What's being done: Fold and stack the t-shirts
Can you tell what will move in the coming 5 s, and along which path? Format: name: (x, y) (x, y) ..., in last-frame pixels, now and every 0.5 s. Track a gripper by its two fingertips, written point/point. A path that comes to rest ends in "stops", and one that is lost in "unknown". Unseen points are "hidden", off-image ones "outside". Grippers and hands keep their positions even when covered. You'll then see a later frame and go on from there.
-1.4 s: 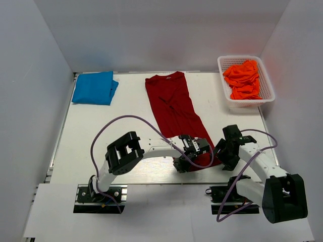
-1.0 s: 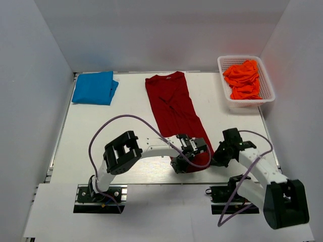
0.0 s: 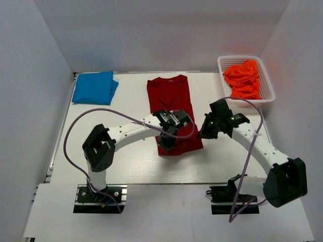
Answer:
dark red t-shirt: (174, 116) (173, 113) (173, 110) (172, 107) (172, 107) (172, 107) (173, 113) (174, 114) (173, 109) stops
robot's left gripper: (166, 150)/(166, 150) (161, 123)/(161, 123) (157, 116)/(157, 116) (145, 111)/(160, 109) (146, 138)/(160, 137) (159, 138)/(161, 138) (160, 151)/(160, 151) (164, 110)/(164, 110) (155, 100)/(155, 100) (146, 100)/(159, 94) (148, 116)/(161, 111)
robot's right gripper: (197, 136)/(197, 136) (192, 111)/(192, 111) (189, 108)/(189, 108) (180, 97)/(192, 101) (190, 124)/(203, 128) (193, 131)/(198, 132) (199, 141)/(199, 141) (196, 111)/(196, 111) (191, 90)/(191, 90) (181, 83)/(192, 87) (186, 94)/(198, 98)

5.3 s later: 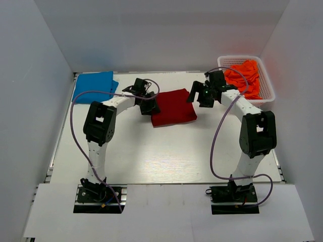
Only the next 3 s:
dark red t-shirt: (173, 108) (161, 101) (140, 90) (117, 77) (103, 76) (98, 86) (97, 86)
robot's left gripper: (152, 114)/(160, 111) (155, 104)/(155, 104) (136, 86)/(136, 86) (109, 69)/(109, 69) (89, 68)/(89, 68) (68, 70)/(85, 72) (78, 72)/(94, 70)
robot's right gripper: (187, 101)/(199, 105) (189, 101)/(202, 105) (191, 101)/(204, 104) (192, 100)/(205, 103) (192, 96)/(205, 100) (190, 95)/(203, 99) (192, 97)/(205, 101)

